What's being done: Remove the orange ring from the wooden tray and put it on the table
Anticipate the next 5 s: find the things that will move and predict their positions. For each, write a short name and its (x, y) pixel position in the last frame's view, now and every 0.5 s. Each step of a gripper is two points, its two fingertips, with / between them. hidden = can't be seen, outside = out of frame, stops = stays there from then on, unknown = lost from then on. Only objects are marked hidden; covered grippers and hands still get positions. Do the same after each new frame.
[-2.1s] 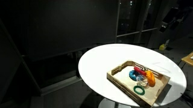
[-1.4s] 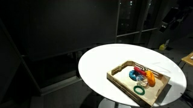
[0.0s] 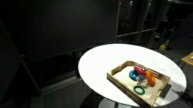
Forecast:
gripper: (165, 39)/(156, 42) (165, 46)/(156, 50) (165, 47)/(156, 50) (166, 51)/(157, 55) (166, 59)/(156, 63) (159, 65)/(149, 68) (158, 70)/(148, 73) (159, 72)/(149, 76) (157, 72)/(146, 77) (153, 73)/(144, 77) (149, 75)/(146, 76)

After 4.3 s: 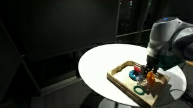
orange ring: (150, 79) (150, 77) (148, 73) (149, 66) (153, 60) (156, 56) (158, 61) (160, 66) (160, 68) (157, 68) (157, 68)
gripper: (154, 73)/(145, 77) (151, 74)/(145, 77) (148, 74)/(146, 75) (146, 66)/(145, 67) (150, 59)/(148, 59) (156, 56)/(155, 57) (160, 60)/(158, 60) (161, 65)/(160, 65) (164, 66)/(156, 66) (165, 61)/(154, 62) (170, 56)/(159, 57)

